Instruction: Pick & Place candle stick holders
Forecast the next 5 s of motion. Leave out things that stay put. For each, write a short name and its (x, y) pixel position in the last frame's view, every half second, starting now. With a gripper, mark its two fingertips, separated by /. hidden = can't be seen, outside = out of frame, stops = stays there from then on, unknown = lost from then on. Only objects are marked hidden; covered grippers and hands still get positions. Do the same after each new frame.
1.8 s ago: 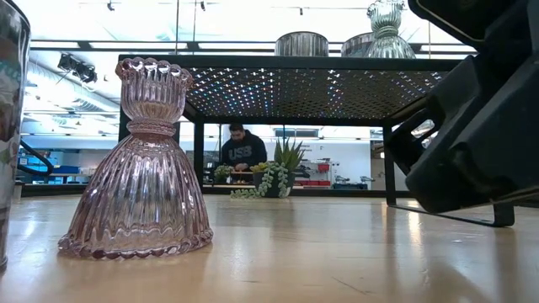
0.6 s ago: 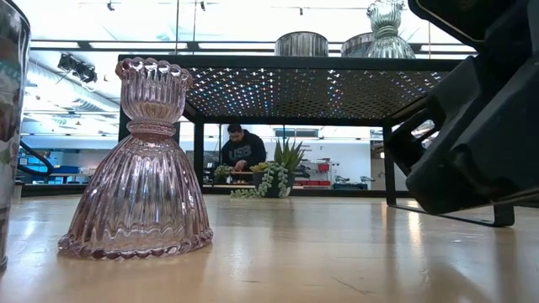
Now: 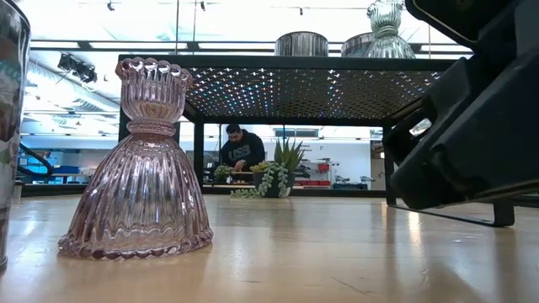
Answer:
pink glass candlestick holder: hidden hidden (290, 15) (313, 22) (314, 30) stops
robot's left gripper: outside outside (294, 3)/outside (314, 20)/(322, 2) (312, 37)/(320, 21) (312, 45)/(324, 25) (313, 45)/(322, 26) (297, 54)/(305, 38) (283, 28)/(291, 9) outside outside
robot's right gripper: (406, 93)/(386, 115) (398, 97)/(379, 118) (400, 102)/(381, 122) (402, 99)/(383, 120) (403, 97)/(383, 118) (405, 101)/(385, 121) (406, 101)/(385, 122) (406, 101)/(386, 122) (409, 107)/(389, 127) (410, 113)/(389, 132) (405, 100)/(385, 121)

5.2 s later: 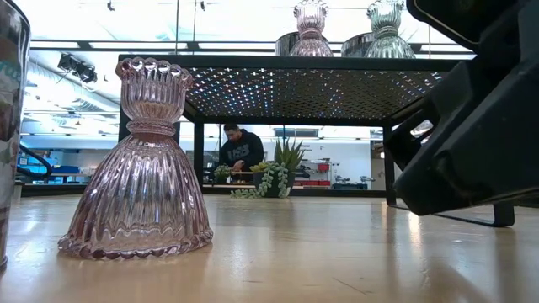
pink glass candlestick holder: (141, 162) (141, 162) (141, 162) (141, 162) (141, 162) (141, 162) (144, 162) (150, 163) (151, 164) (152, 164) (133, 153)
robot's left gripper: outside (165, 3)/outside (147, 53)/(144, 19) (161, 64)/(165, 33) (158, 65)/(161, 32) (156, 70)/(159, 30) (141, 108)/(139, 79) (155, 112)/(157, 88) (171, 131)/(176, 115) (172, 133)/(176, 123) (159, 121)/(158, 108)

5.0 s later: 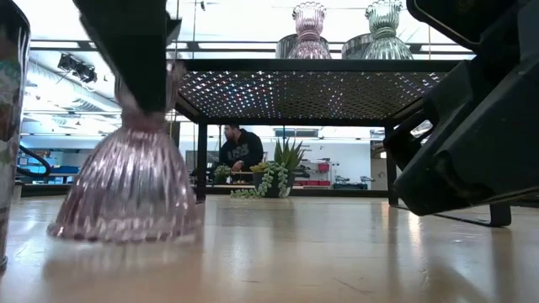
pink glass candlestick holder: (133, 153) (190, 19) (210, 8) (229, 11) (227, 23) (226, 28) (231, 28) stops
robot's left gripper: (159, 121)/(158, 108) outside outside outside (227, 34)/(233, 22) (230, 39)/(237, 28) (232, 41)/(241, 26) (237, 42)/(246, 29) (241, 18)/outside outside outside
robot's right gripper: (405, 101)/(385, 122) (405, 102)/(385, 122) (405, 102)/(385, 122) (407, 101)/(386, 122) (423, 99)/(400, 121) (424, 100)/(400, 122) (424, 99)/(400, 122) (423, 99)/(399, 122) (424, 103)/(400, 125) (425, 109)/(402, 130) (426, 114)/(402, 134)

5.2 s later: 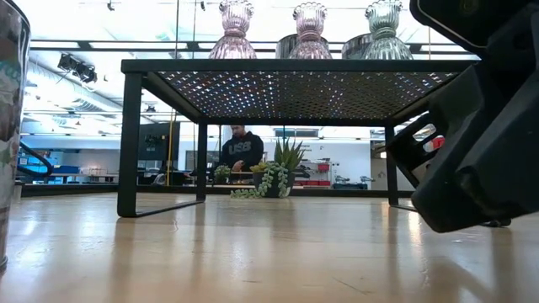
silver ribbed candle jar: (8, 135) (8, 135) (8, 135) (8, 135) (8, 135) (11, 135) (22, 140) (33, 143) (35, 143) (41, 144) (69, 145)
robot's left gripper: outside outside outside outside outside outside outside outside outside outside (60, 166)/outside
robot's right gripper: (427, 115)/(403, 135) (427, 114)/(403, 135) (404, 116)/(385, 135) (405, 117)/(385, 135) (405, 117)/(386, 135) (410, 117)/(390, 135) (407, 117)/(387, 135) (407, 117)/(387, 135) (409, 121)/(388, 139) stops

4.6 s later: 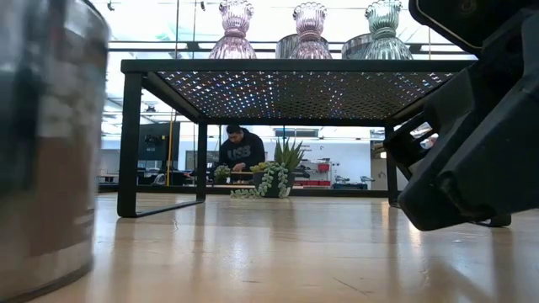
silver ribbed candle jar: (42, 145) (75, 145) (104, 147) (117, 147) (121, 147) (124, 147) (129, 145) (167, 59) hidden hidden (155, 2)
robot's left gripper: outside (75, 161)/outside (137, 139)/(50, 44) (179, 129)/(138, 28) (200, 128)/(186, 8) (197, 134)/(180, 42) (198, 132)/(182, 42) (218, 15)/outside outside outside outside
robot's right gripper: (409, 123)/(389, 140) (409, 123)/(389, 140) (350, 37)/(337, 63) (252, 10)/(252, 34) (238, 16)/(240, 38) (241, 25)/(243, 47) (247, 41)/(248, 60) (266, 62)/(264, 81) (269, 75)/(267, 92) (269, 72)/(268, 89) (269, 69)/(267, 86)

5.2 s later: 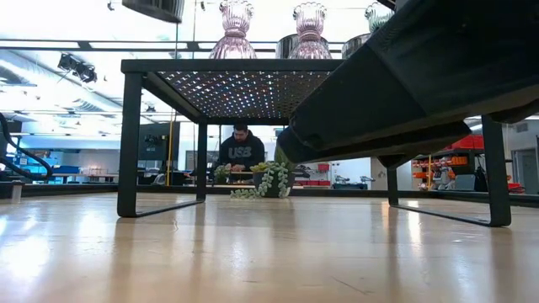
silver ribbed candle jar: (155, 2) (162, 19) (200, 31) (232, 38) (237, 40) (240, 47) (239, 46) stops
robot's left gripper: outside (164, 13)/(181, 7) (215, 44)/(231, 36) (234, 46)/(246, 31) (240, 48)/(251, 31) (245, 63)/(254, 43) (246, 63)/(253, 38) (246, 64)/(253, 38) stops
robot's right gripper: (269, 69)/(268, 86) (270, 67)/(269, 85) (274, 64)/(272, 83) (285, 65)/(281, 85) (289, 62)/(285, 83) (287, 59)/(283, 80) stops

